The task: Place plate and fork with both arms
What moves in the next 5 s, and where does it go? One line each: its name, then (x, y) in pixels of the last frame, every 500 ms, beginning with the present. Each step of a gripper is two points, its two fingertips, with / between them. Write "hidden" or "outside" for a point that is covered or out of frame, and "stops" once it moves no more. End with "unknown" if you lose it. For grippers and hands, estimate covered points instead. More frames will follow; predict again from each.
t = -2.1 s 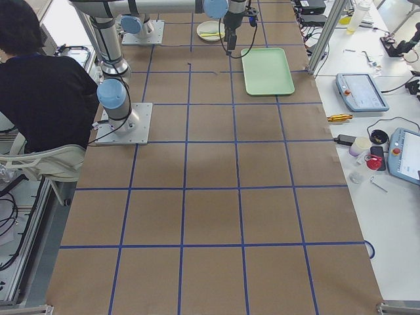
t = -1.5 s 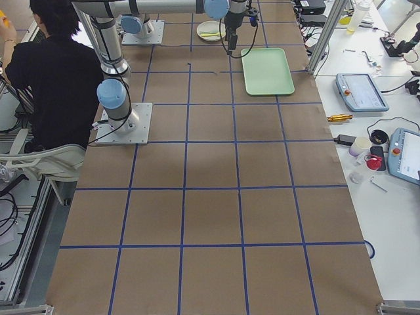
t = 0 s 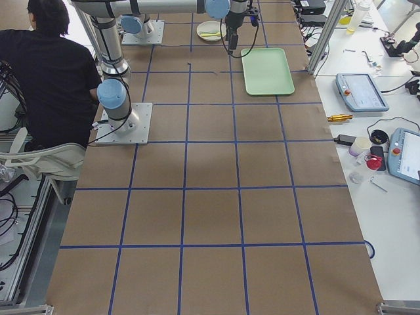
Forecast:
white round plate: (211, 30) (211, 30) (211, 30) (211, 30) (211, 30) (211, 30) (214, 28) (230, 25) (247, 36) (264, 56) (265, 61)
yellow plastic fork: (211, 34) (211, 34) (211, 34) (211, 34) (211, 34) (211, 34) (214, 33) (230, 30) (247, 40) (263, 60) (264, 66)
pale green spoon: (209, 30) (209, 30) (209, 30) (209, 30) (209, 30) (209, 30) (212, 29) hidden hidden (262, 57) (262, 61)
right gripper: (230, 54)/(230, 51) (231, 55)/(231, 51) (231, 56)/(231, 52) (231, 57)/(231, 52) (231, 57)/(231, 53) (231, 57)/(231, 52) (232, 56)/(232, 52) (232, 57)/(232, 52) (231, 58)/(231, 53) (230, 58)/(230, 54) (240, 60)/(240, 55)
left gripper: outside outside outside outside (210, 20)/(210, 17) (210, 24)/(210, 21) (213, 22)/(213, 20) (227, 18)/(227, 16) (243, 29)/(243, 26) (258, 48)/(258, 45) (260, 53)/(260, 50)

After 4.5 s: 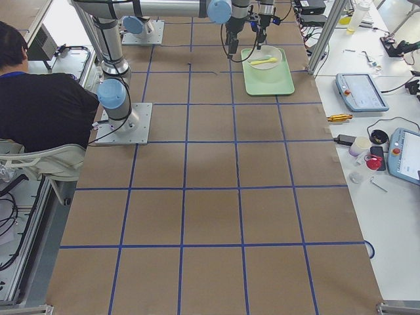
white round plate: (265, 57) (265, 61) (266, 66) stops
yellow plastic fork: (264, 62) (264, 66) (264, 70) (264, 73) (264, 73) (264, 73) (264, 73) (264, 73) (266, 72) (272, 67) (273, 71)
pale green spoon: (262, 57) (262, 61) (262, 66) (262, 69) (262, 69) hidden hidden hidden hidden (262, 69) hidden
right gripper: (230, 58)/(230, 54) (240, 60)/(240, 55) (250, 61)/(250, 57) (260, 63)/(260, 58) (268, 66)/(268, 61) (268, 70)/(267, 65) (267, 74)/(267, 70) (267, 75)/(266, 72) (268, 73)/(268, 71) (272, 68)/(272, 66) (272, 72)/(272, 70)
left gripper: (259, 49)/(259, 47) (260, 53)/(260, 50) (260, 57)/(260, 54) (260, 56)/(260, 52) (257, 38)/(257, 34) (251, 26)/(251, 23) (244, 14)/(244, 11) (242, 10)/(242, 7) stops

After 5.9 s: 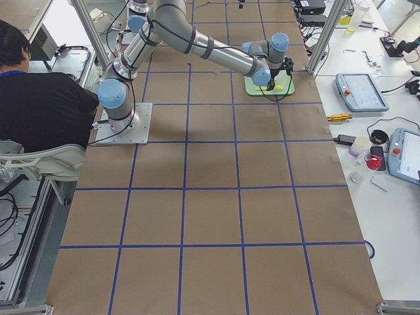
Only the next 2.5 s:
right gripper: (270, 89)/(270, 87) (255, 74)/(255, 71) (241, 60)/(241, 56) (238, 57)/(238, 52) (235, 54)/(235, 49) (233, 52)/(233, 47)

